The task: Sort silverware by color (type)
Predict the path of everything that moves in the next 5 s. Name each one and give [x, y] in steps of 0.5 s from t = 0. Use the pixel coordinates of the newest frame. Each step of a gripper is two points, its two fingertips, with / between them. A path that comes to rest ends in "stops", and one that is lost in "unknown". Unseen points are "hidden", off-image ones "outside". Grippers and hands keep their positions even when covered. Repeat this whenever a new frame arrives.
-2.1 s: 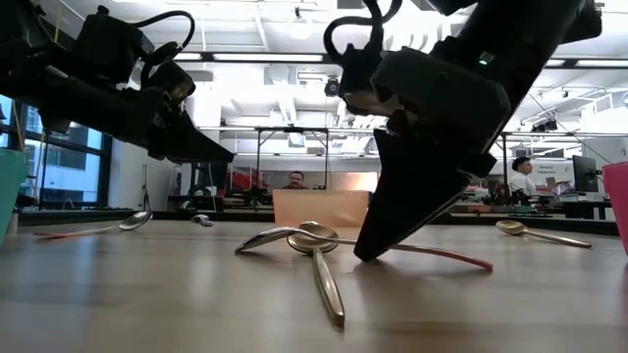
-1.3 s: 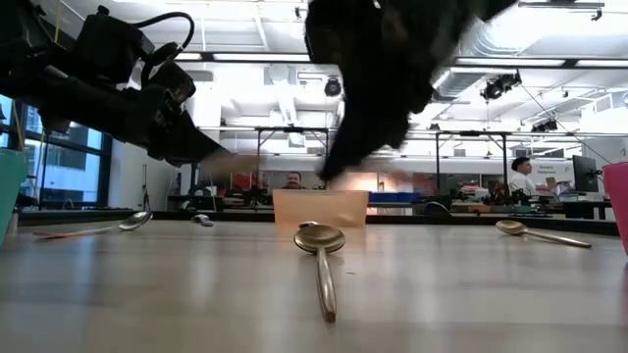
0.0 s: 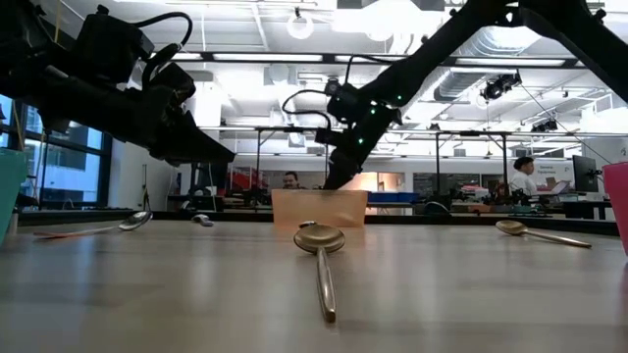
robot's left gripper: [235, 159]/[235, 159] [235, 159]/[235, 159] [235, 159]/[235, 159] [233, 161]/[233, 161] [234, 161]/[234, 161] [244, 157]/[244, 157] [242, 164]/[242, 164] [238, 172]/[239, 172] [233, 186]/[234, 186] stops
robot's right gripper: [323, 195]/[323, 195] [325, 196]/[327, 196] [312, 160]/[312, 160] [307, 153]/[307, 153] [342, 125]/[342, 125] [355, 132]/[355, 132] [356, 133]/[356, 133] [347, 143]/[347, 143] [325, 146]/[328, 148] [328, 161]/[338, 163] [314, 198]/[335, 203]

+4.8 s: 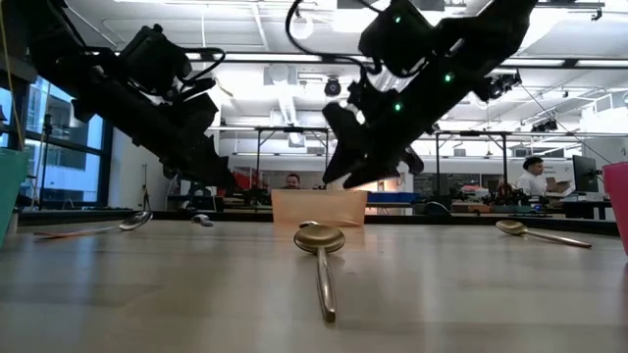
silver spoon with purple handle: [314, 227] [314, 227] [337, 227] [360, 226] [372, 227] [367, 230] [365, 232] [368, 232] [370, 232] [376, 232] [386, 232]
robot's right gripper: [326, 181]/[343, 187] [306, 222]/[326, 225] [319, 233]/[328, 233] [329, 204]/[329, 204] [390, 127]/[390, 127] [339, 200]/[349, 203] [347, 239]/[351, 239] [366, 209]/[366, 209] [370, 192]/[372, 193] [355, 219]/[365, 222] [372, 236]/[378, 236]

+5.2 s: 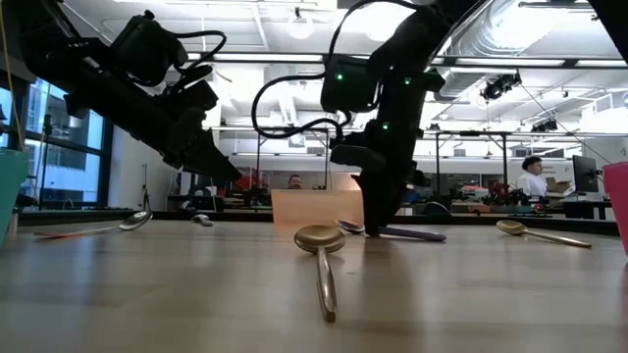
silver spoon with purple handle: [390, 231] [389, 232] [389, 233] [383, 234] [378, 234] [405, 182] [427, 139] hidden hidden hidden hidden
robot's left gripper: [238, 178]/[240, 177] [238, 178]/[240, 177] [237, 179]/[239, 179] [237, 179]/[239, 179] [236, 180]/[238, 180] [237, 180]/[238, 179] [237, 180]/[238, 179] [238, 179]/[239, 178] [237, 180]/[238, 179] [237, 180]/[238, 178] [243, 159]/[242, 155]
robot's right gripper: [380, 237]/[383, 237] [371, 210]/[373, 210] [362, 192]/[362, 192] [353, 214]/[360, 215] [344, 236]/[347, 236] [345, 214]/[345, 214] [430, 120]/[430, 121] outside outside outside [430, 128]/[430, 129]

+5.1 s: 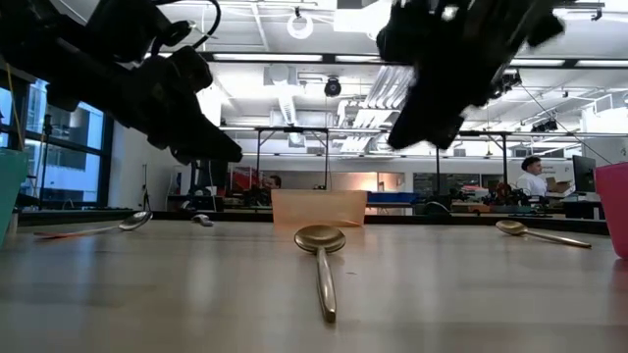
gold spoon: [323, 262] [323, 262] [324, 267] [326, 274] [326, 274] [334, 274] [326, 232] [333, 209] [343, 193] [355, 199] [353, 197]
robot's left gripper: [242, 158]/[240, 154] [240, 161]/[239, 157] [238, 166]/[237, 161] [237, 165]/[236, 161] [234, 163]/[232, 159] [232, 162]/[231, 158] [228, 161]/[226, 156] [259, 196]/[257, 188] [302, 191]/[306, 179] [311, 168]/[313, 157] [310, 159]/[310, 158]
robot's right gripper: [395, 145]/[395, 145] [351, 213]/[353, 230] [323, 217]/[321, 236] [341, 249]/[342, 257] [356, 262]/[357, 271] [350, 266]/[350, 267] [318, 200]/[318, 200] [305, 146]/[305, 146] [302, 137]/[302, 137] [303, 134]/[303, 134] [302, 129]/[302, 131]

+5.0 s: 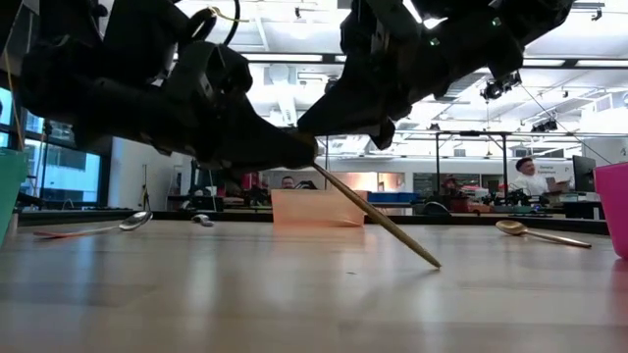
teal plastic container: [10, 190] [10, 190] [10, 190] [10, 190] [9, 189] [8, 184] [6, 179] stops
robot's left gripper: [310, 159]/[310, 158] [240, 84]/[239, 83] [72, 0]/outside outside outside outside outside [155, 80]/[155, 79] [188, 101]/[188, 101] [188, 92]/[188, 92] [172, 104]/[172, 104]
robot's right gripper: [302, 129]/[302, 131] [324, 61]/[326, 66] [337, 90]/[337, 90] [350, 110]/[350, 110] [350, 110]/[350, 110] [350, 110]/[350, 110] [350, 110]/[350, 110] [341, 102]/[341, 102] [335, 91]/[335, 91] [333, 90]/[333, 90] [330, 84]/[330, 84]

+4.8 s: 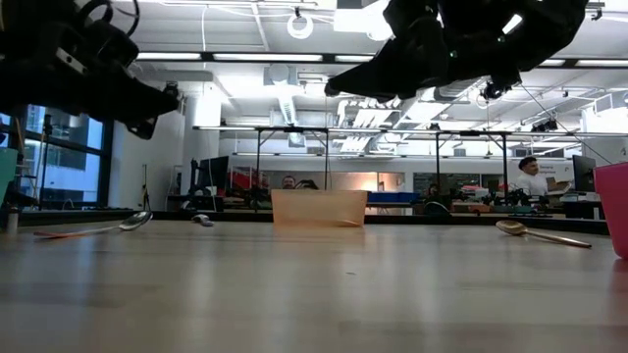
gold spoon: [539, 234] [539, 234] [539, 234] [539, 234] [539, 234] [539, 234] [539, 234] [541, 234] [522, 227] [430, 176] [374, 94]
robot's left gripper: [179, 104]/[179, 104] [170, 106]/[170, 106] [170, 108]/[170, 108] [170, 108]/[169, 108] [170, 108]/[169, 108] [170, 108]/[169, 108] [171, 103]/[171, 102] [171, 102]/[171, 102] [169, 105]/[169, 105] [160, 96]/[156, 91] [203, 53]/[195, 39]
robot's right gripper: [331, 86]/[331, 86] [329, 79]/[329, 79] [328, 80]/[328, 80] [328, 87]/[328, 87] [339, 118]/[339, 118] [370, 170]/[372, 171] [451, 175]/[467, 179] [521, 239]/[538, 239] [520, 242]/[520, 242] [401, 165]/[401, 165] [354, 60]/[354, 60]

